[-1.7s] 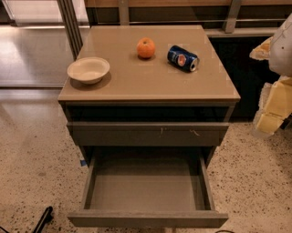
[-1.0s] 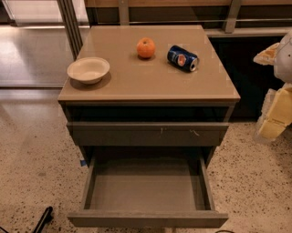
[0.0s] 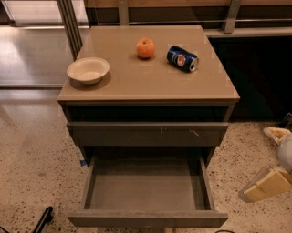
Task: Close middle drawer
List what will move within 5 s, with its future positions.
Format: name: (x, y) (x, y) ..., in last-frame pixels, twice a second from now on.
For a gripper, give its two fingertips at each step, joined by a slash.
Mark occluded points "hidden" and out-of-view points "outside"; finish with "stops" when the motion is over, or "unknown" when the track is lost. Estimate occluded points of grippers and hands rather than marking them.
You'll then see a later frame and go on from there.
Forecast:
robot gripper: (242, 198)/(264, 130) (234, 203)/(253, 150) (233, 196)/(245, 162) (236, 183)/(239, 172) (238, 185)/(238, 181) (232, 202)/(233, 198) (224, 208)/(225, 204) (219, 210)/(220, 206) (220, 215)/(221, 211) (221, 220)/(222, 216) (221, 223)/(222, 220)

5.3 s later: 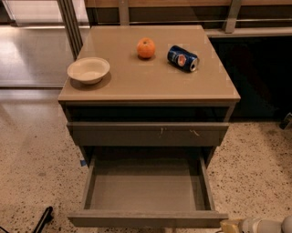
gray drawer: (148, 187) (147, 184) (148, 180) (148, 176) (148, 169) (148, 164) (148, 164) (148, 160) stops
robot gripper: (221, 225)/(222, 222) (216, 221)/(217, 218) (208, 217)/(209, 213) (205, 212)/(206, 209) (198, 204)/(199, 201) (195, 198)/(197, 195) (196, 193)/(198, 190) (197, 183)/(198, 180) (196, 180)/(198, 177) (197, 180)/(198, 177) (199, 178)/(201, 175)

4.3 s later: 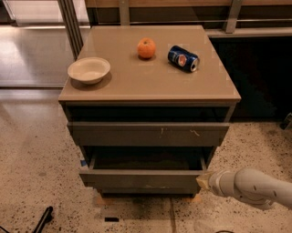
gray drawer: (148, 158) (148, 158) (148, 158) (148, 157) (148, 157) (148, 157) (148, 157) (148, 156) (148, 154) (148, 151) (148, 149)
robot gripper: (196, 180)/(198, 177) (199, 178)/(200, 176) (201, 176)/(202, 174) (203, 177)/(204, 174) (205, 182)/(206, 179) (205, 185)/(207, 182) (204, 182)/(205, 179) (202, 179)/(204, 176) (201, 175)/(202, 172) (199, 170)/(200, 167) (197, 166)/(198, 163)

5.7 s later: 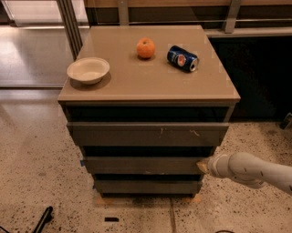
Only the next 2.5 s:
robot gripper: (196, 164)/(198, 162) (201, 169)/(202, 167) (203, 171)/(204, 169) (203, 171)/(204, 169) (198, 176)/(213, 165) (193, 181)/(221, 161)

